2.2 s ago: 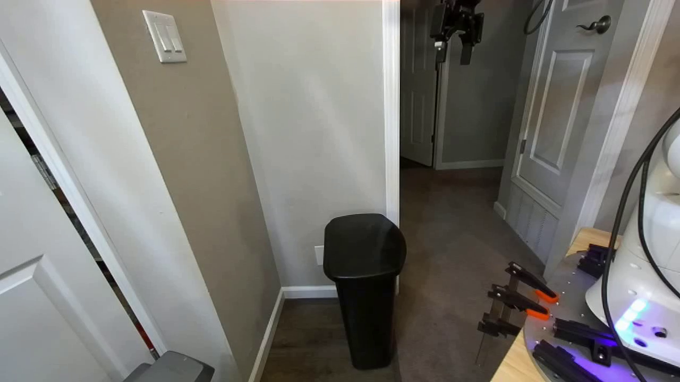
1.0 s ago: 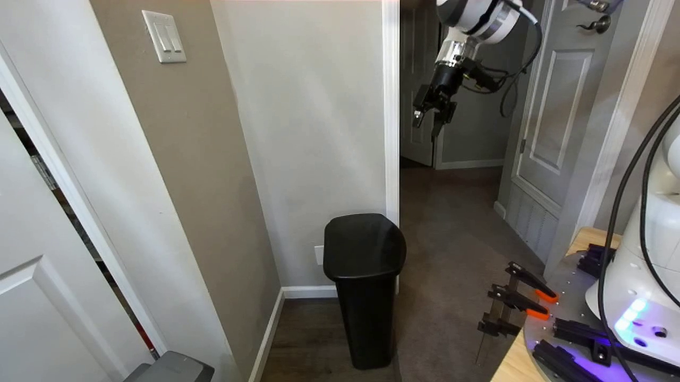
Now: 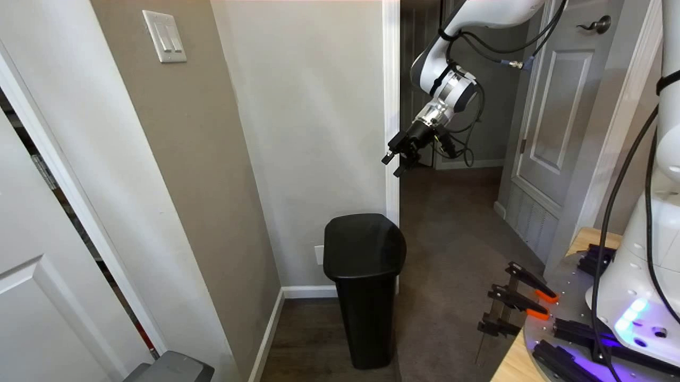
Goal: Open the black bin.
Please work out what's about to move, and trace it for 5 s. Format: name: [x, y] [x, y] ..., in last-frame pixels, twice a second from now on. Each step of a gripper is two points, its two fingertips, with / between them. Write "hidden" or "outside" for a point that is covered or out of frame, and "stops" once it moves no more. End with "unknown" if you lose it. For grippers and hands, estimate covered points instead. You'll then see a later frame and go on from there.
gripper: [395, 177]/[384, 165] [396, 178]/[385, 166] [395, 192]/[383, 179] [389, 208]/[377, 194] [390, 213]/[378, 198] [389, 213]/[377, 197] [391, 214]/[379, 199] [399, 221]/[386, 207] [401, 233]/[388, 219] [399, 239]/[385, 225] [395, 234]/[380, 221]

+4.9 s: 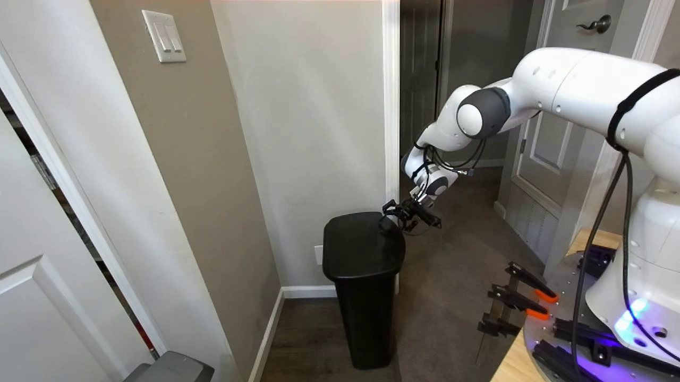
black bin lid: [363, 245] [363, 242] [363, 239] [360, 237] [356, 235] [353, 231] [350, 227] [347, 225] [342, 223] [336, 222] [329, 222]
gripper: [395, 235]/[380, 222] [395, 228]/[379, 216] [394, 221]/[378, 209] [390, 213]/[372, 203] [385, 212]/[367, 204] [377, 202]/[358, 195] [371, 189]/[351, 182] [364, 185]/[343, 180] [358, 182]/[336, 180] [348, 179]/[325, 179] [337, 176]/[314, 176]

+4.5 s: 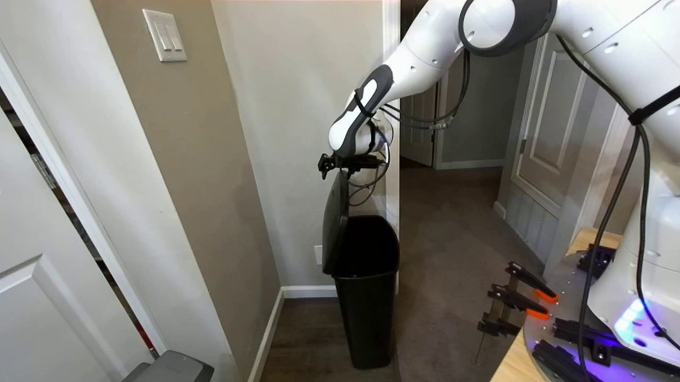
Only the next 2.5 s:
black bin lid: [336, 222] [329, 222] [318, 224] [313, 225] stops
gripper: [347, 179]/[324, 179] [336, 177]/[313, 176] [322, 188]/[299, 187] [312, 194]/[289, 192] stops

